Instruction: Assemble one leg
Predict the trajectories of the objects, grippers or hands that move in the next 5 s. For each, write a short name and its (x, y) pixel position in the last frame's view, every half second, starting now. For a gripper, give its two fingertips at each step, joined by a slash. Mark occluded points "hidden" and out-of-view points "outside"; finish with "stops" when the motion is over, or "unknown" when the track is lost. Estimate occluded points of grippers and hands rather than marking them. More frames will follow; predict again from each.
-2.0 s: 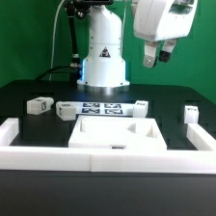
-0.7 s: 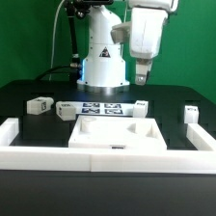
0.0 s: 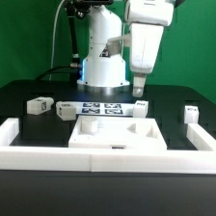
white square tabletop: (117, 133) (117, 133) (117, 133) (117, 133) (117, 134) (127, 134) (156, 137) (159, 138) stops
gripper: (138, 94)/(138, 89) (123, 117)/(122, 109) (123, 132)/(122, 122) (122, 128)/(122, 125) (122, 127)/(122, 126) (127, 127)/(127, 126) (153, 130)/(153, 129) (155, 130)/(154, 129) (157, 135)/(151, 124) (157, 134)/(151, 124) (162, 106)/(160, 100)

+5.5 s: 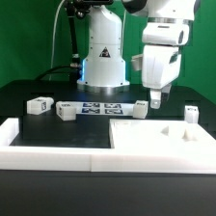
gripper: (157, 107)/(163, 101) (161, 108)/(183, 104) (166, 108)/(194, 106) (174, 109)/(203, 108) (173, 109)/(202, 109) (175, 109)/(204, 110) (178, 110)/(206, 111) (177, 112)/(204, 114) (178, 116)/(206, 118) (186, 116)/(198, 117) (181, 111)/(193, 111)

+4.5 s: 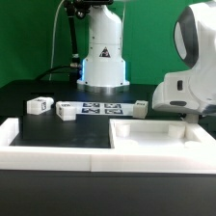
white table leg with tags: (192, 115) (189, 114) (175, 82) (176, 86) (175, 84) (175, 91) (176, 92) (185, 98) (189, 104) (189, 106) (198, 116)
gripper: (186, 116)/(198, 117) (181, 111)/(193, 111) (170, 81)/(183, 81) (166, 87)/(180, 86) (169, 81)/(183, 79) (169, 82)/(184, 81) (169, 81)/(184, 79) (177, 86)/(193, 85) (182, 91)/(198, 90) (183, 93)/(199, 92) (190, 103)/(207, 101)

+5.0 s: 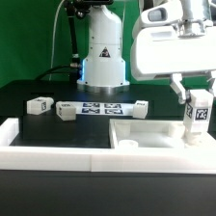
white table leg with tags: (198, 116) (198, 119) (197, 122) (197, 124) stops
gripper: (190, 103)/(207, 101) (189, 113)/(206, 112) (188, 113)/(205, 112) (178, 115)/(214, 113) (180, 105)/outside (177, 114)/(213, 110) (179, 112)/outside (187, 111)/(210, 107) (189, 111)/(206, 108) (191, 110)/(209, 111) (192, 110)/(208, 112)

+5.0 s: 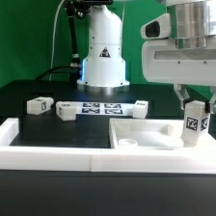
gripper: (192, 110)/(208, 112) (182, 110)/outside (178, 114)/outside (182, 117)/(213, 112) (189, 116)/(205, 113) (190, 116)/(207, 115) (189, 116)/(207, 117) (190, 115)/(206, 118) (180, 115)/outside (185, 116)/outside (186, 120)/outside

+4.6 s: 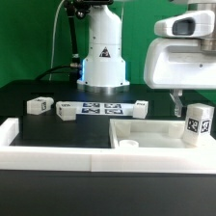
gripper: (186, 117)/outside (185, 122)/outside (193, 121)/(207, 120) (188, 122)/(206, 121) (188, 121)/(206, 123) (188, 120)/(203, 124) (182, 119)/outside (182, 118)/outside (179, 121)/outside (190, 121)/(206, 120) (189, 121)/(207, 122)

